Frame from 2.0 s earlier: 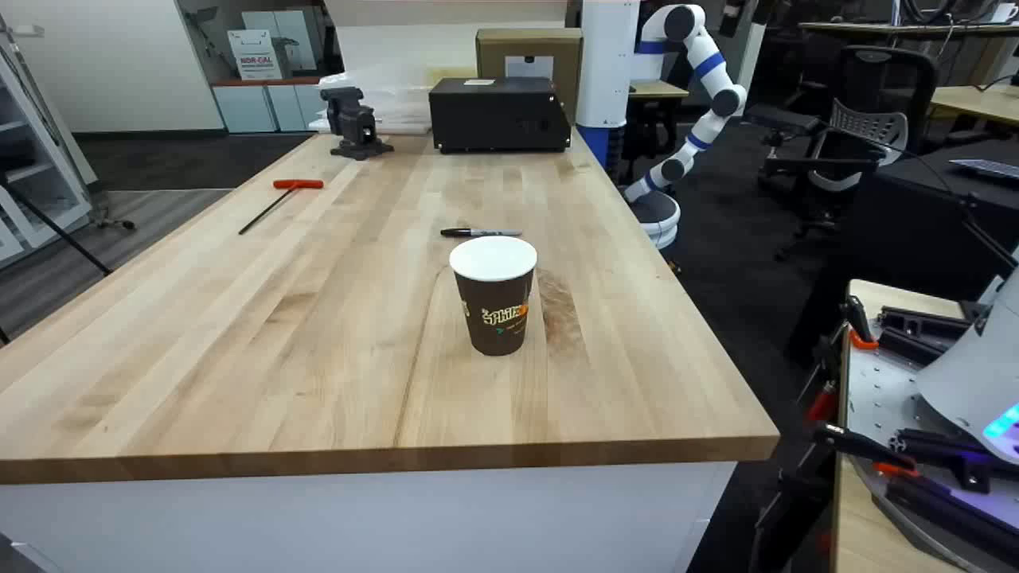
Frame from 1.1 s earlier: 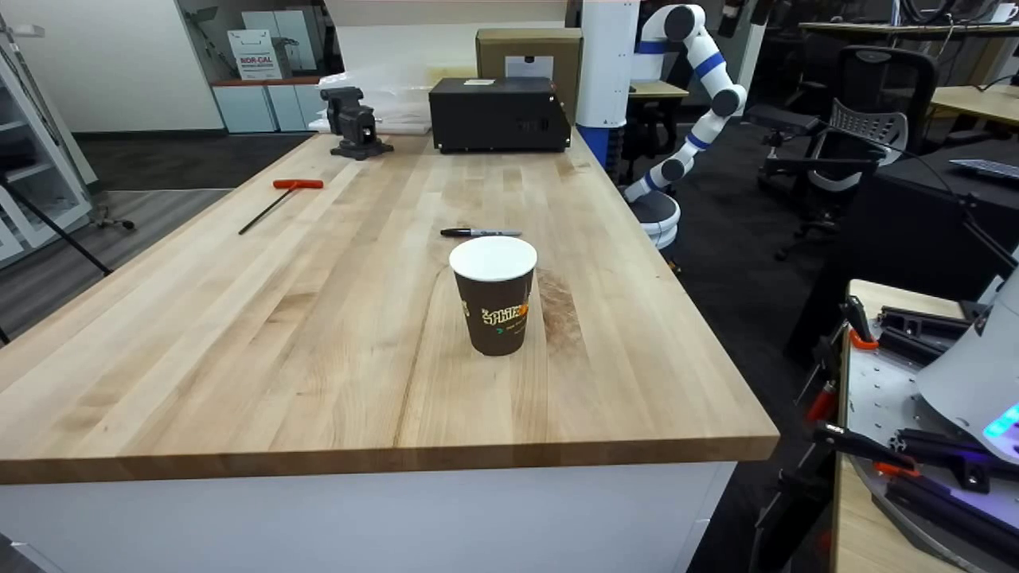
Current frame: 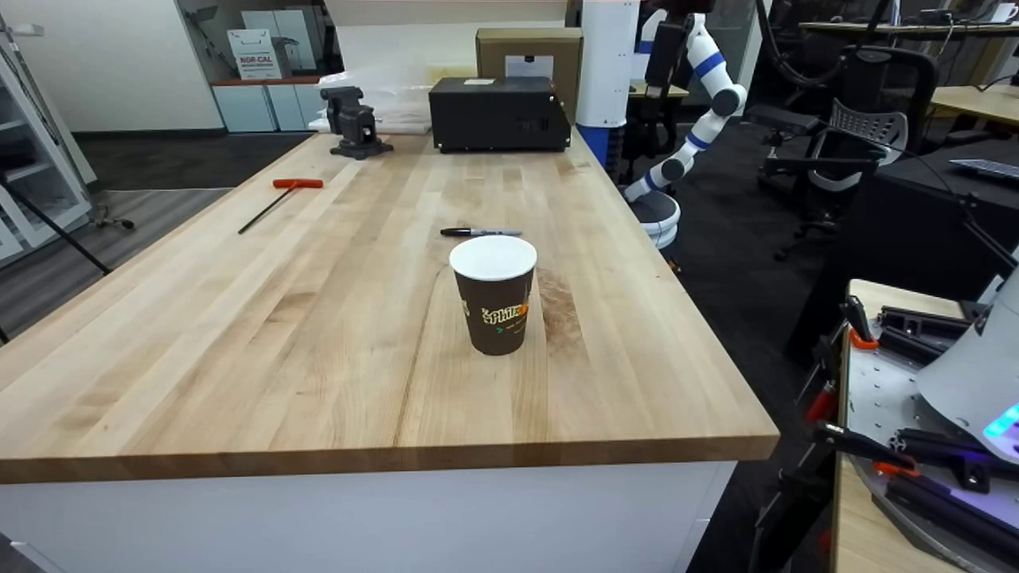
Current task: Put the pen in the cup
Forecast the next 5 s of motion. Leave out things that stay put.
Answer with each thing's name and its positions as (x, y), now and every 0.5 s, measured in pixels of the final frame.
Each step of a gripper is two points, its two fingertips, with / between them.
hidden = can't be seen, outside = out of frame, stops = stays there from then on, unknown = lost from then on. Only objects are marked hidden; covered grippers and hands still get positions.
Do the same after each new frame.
gripper: (658, 100)/(649, 114) (619, 147)/(621, 167) (559, 195)/(562, 220) (502, 204)/(508, 227) (484, 199)/(490, 216) (487, 220)/(490, 233) (485, 227)/(486, 232) (478, 224)/(479, 228) (480, 225)/(482, 231) stops

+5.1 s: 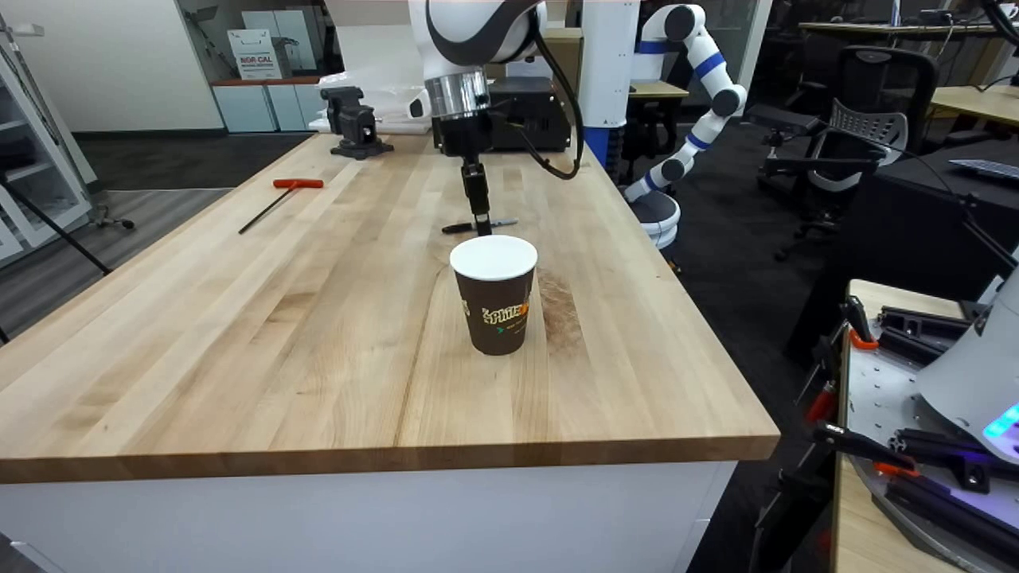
black and gray marker pen: (479, 226) (478, 224) (478, 224) (478, 224) (479, 225) (481, 226) (483, 227) (481, 221) (474, 202) (474, 182) (492, 193)
gripper: (484, 226)/(486, 235) (478, 215)/(482, 229) (483, 219)/(489, 234) (487, 226)/(491, 234) (484, 220)/(491, 234) (485, 220)/(492, 234) (488, 226)/(490, 232) (488, 228)/(489, 230) (476, 203)/(478, 206) (475, 180)/(477, 183) (495, 190)/(498, 192)

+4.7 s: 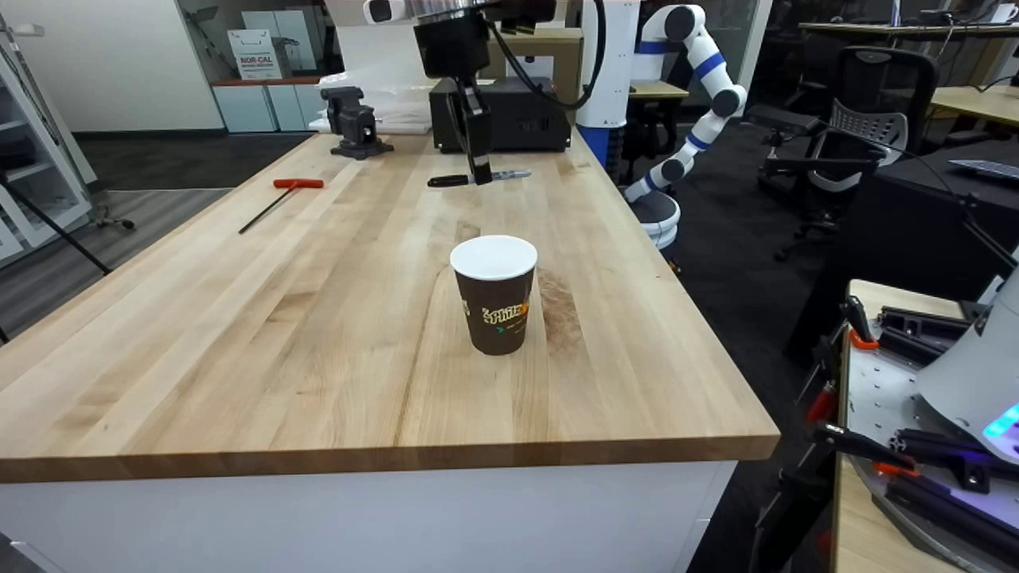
black and gray marker pen: (478, 178) (499, 201) (503, 224) (501, 235) (495, 238) (490, 242) (486, 249) (482, 255) (478, 259) (467, 259) (450, 252)
gripper: (481, 179)/(483, 182) (501, 201)/(504, 204) (509, 232)/(514, 235) (501, 238)/(506, 241) (497, 240)/(502, 243) (494, 242)/(498, 245) (486, 249)/(491, 252) (486, 257)/(490, 260) (480, 262)/(486, 266) (474, 259)/(479, 262) (453, 256)/(457, 260)

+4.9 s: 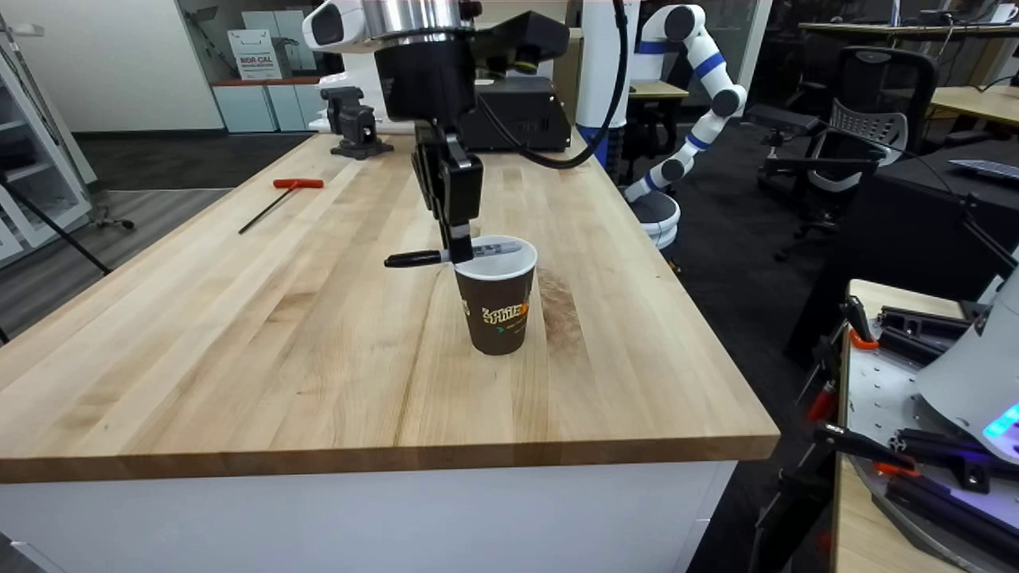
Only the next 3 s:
black and gray marker pen: (452, 255) (435, 236) (418, 217) (414, 205) (420, 202) (429, 204) (439, 206)
gripper: (457, 256)/(461, 260) (427, 249)/(430, 253) (420, 221)/(422, 224) (421, 207)/(422, 210) (418, 198)/(420, 201) (429, 201)/(430, 203) (441, 209)/(442, 211)

